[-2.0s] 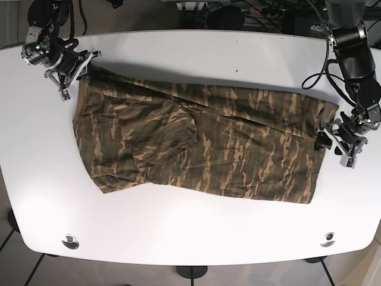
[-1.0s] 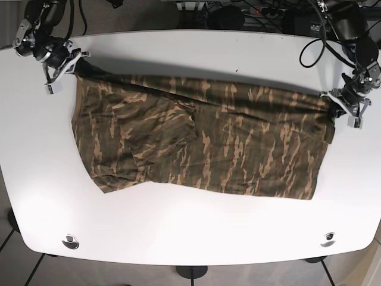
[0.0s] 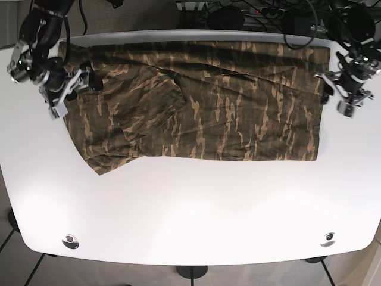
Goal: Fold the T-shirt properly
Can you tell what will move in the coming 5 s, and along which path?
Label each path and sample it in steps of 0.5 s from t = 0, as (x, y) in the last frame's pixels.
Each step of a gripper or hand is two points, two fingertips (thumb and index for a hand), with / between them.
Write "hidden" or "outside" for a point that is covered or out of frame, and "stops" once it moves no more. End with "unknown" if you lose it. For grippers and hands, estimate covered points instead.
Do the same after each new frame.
camouflage T-shirt: (191, 102) (192, 103) (193, 103) (193, 104) (193, 106) (193, 107) (193, 108) (194, 108) (197, 101) (200, 95) (201, 94)
robot's left gripper: (336, 113)/(322, 108) (299, 109)/(285, 102) (299, 108)/(285, 102) (298, 105)/(285, 99) (300, 105)/(286, 99) (302, 102)/(287, 94) (328, 75)/(313, 74) (328, 66)/(314, 65) (338, 64)/(330, 63) (349, 70)/(332, 65) (337, 148)/(320, 144)
robot's right gripper: (101, 92)/(77, 98) (134, 129)/(115, 134) (141, 128)/(126, 132) (134, 134)/(133, 135) (107, 152)/(106, 152) (85, 98)/(60, 99) (79, 61)/(62, 59) (73, 58)/(71, 58) (78, 44)/(71, 45) (83, 63)/(64, 68) (96, 156)/(79, 158)

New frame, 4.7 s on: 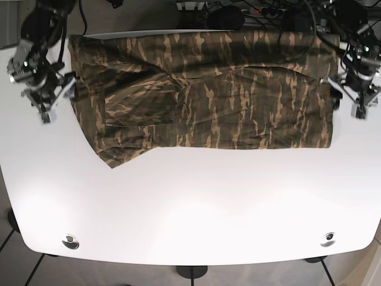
camouflage T-shirt: (201, 94) (201, 94) (202, 94) (205, 98) (205, 95) (201, 83) (198, 77) (198, 76) (202, 74) (203, 72) (201, 70)
robot's left gripper: (352, 110)/(335, 107) (335, 153)/(319, 149) (339, 145)/(317, 147) (327, 147)/(326, 147) (334, 156)/(333, 156) (343, 123)/(342, 123) (350, 89)/(331, 87) (332, 108)/(309, 103) (341, 76)/(321, 75) (341, 76)/(321, 75) (341, 79)/(322, 78)
robot's right gripper: (76, 102)/(58, 106) (107, 156)/(92, 157) (106, 153)/(104, 153) (106, 153)/(104, 153) (92, 160)/(90, 161) (80, 117)/(78, 118) (94, 80)/(71, 84) (110, 123)/(86, 128) (144, 123)/(122, 129) (108, 121)/(107, 121) (92, 72)/(91, 72)

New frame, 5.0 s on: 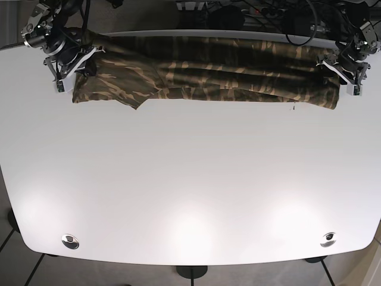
camouflage T-shirt: (201, 70) (201, 69) (201, 88) (194, 109) (194, 109) (194, 109) (196, 107) (198, 105) (200, 104) (201, 104) (177, 110)
robot's left gripper: (341, 79)/(322, 78) (346, 93)/(324, 90) (336, 81)/(316, 81) (333, 115)/(312, 114) (333, 131)/(313, 132) (318, 136)/(314, 136) (330, 120)/(329, 120) (350, 108)/(330, 104) (344, 92)/(329, 94) (324, 94)/(322, 94) (244, 123)/(242, 123)
robot's right gripper: (92, 75)/(91, 75) (97, 75)/(77, 78) (119, 72)/(113, 74) (105, 110)/(100, 111) (108, 109)/(103, 110) (111, 109)/(106, 110) stops

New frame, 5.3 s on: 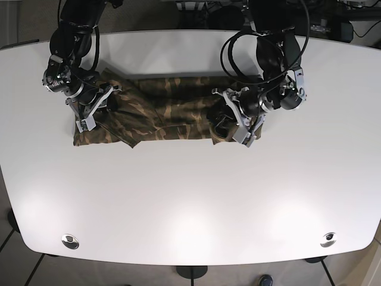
camouflage T-shirt: (168, 110) (167, 109) (167, 109) (167, 109) (161, 112) (160, 119) (178, 133) (191, 135) (196, 139) (200, 141) (203, 139)
robot's left gripper: (217, 125)/(215, 124) (211, 156)/(192, 144) (241, 132)/(227, 128) (253, 127)/(238, 119) (260, 107)/(257, 106) (239, 111)/(236, 110) (206, 121)/(203, 120) (230, 125)/(227, 123) (235, 127)/(232, 126) (233, 125)/(230, 124) (279, 123)/(276, 122)
robot's right gripper: (113, 109)/(108, 110) (113, 110)/(108, 111) (116, 110)/(111, 110) (85, 123)/(69, 119) (114, 119)/(103, 115) (105, 132)/(104, 132) (165, 144)/(163, 145) (179, 146)/(177, 147) (184, 144)/(182, 145) (221, 144)/(216, 147) (247, 133)/(225, 155)

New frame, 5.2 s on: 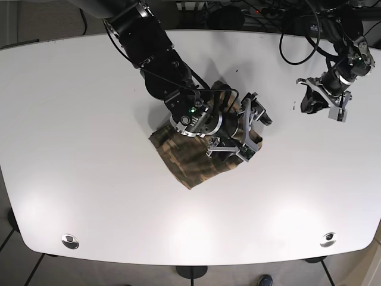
camouflage T-shirt: (205, 138) (205, 138) (204, 136) (213, 158) (225, 164) (261, 160) (296, 156) (330, 142) (363, 112) (376, 100) (376, 100)
black printed T-shirt: hidden hidden hidden hidden hidden hidden hidden hidden (248, 267) (241, 207) (237, 166)
robot's left gripper: (310, 117)/(306, 116) (232, 133)/(228, 130) (213, 114)/(209, 112) (255, 155)/(251, 154) (266, 186)/(255, 182) (251, 197)/(227, 193) (262, 174)/(240, 170) (371, 133)/(353, 129) outside (357, 155)/(334, 145) (323, 127)/(299, 120)
robot's right gripper: (265, 126)/(243, 148) (203, 184)/(189, 188) (183, 180)/(179, 181) (164, 157)/(160, 158) (208, 119)/(204, 121) (210, 118)/(206, 120) (165, 143)/(161, 143) (158, 155)/(154, 155) (156, 145)/(152, 146) (154, 124)/(149, 126) (160, 130)/(152, 133)

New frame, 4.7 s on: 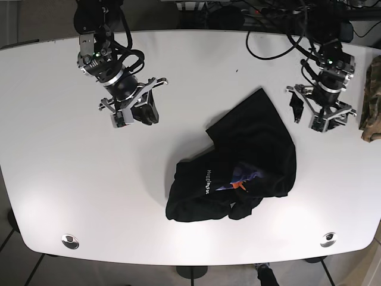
camouflage T-shirt: (376, 100) (376, 100) (376, 100) (375, 159) hidden hidden hidden hidden hidden hidden hidden
black printed T-shirt: (237, 166) (237, 166) (237, 166) (227, 155) (208, 140) (188, 125) (188, 130) (189, 176) (192, 232) (201, 242) (196, 244)
human hand: outside (357, 244)/(362, 242) (374, 167)/(379, 154) (374, 188)/(379, 180) outside outside outside outside outside outside outside
robot's left gripper: (327, 135)/(303, 127) (318, 134)/(294, 127) (319, 131)/(296, 124) (316, 131)/(293, 125) (308, 130)/(286, 123) (308, 130)/(286, 123) (308, 129)/(286, 123) (290, 141)/(267, 133) (248, 152)/(224, 141) (229, 159)/(206, 150) (225, 205)/(202, 199)
robot's right gripper: (153, 123)/(149, 124) (194, 146)/(174, 158) (252, 165)/(235, 187) (217, 163)/(215, 164) (180, 132)/(163, 142) (194, 172)/(170, 181) (191, 175)/(188, 176) (204, 260)/(201, 262) outside outside outside

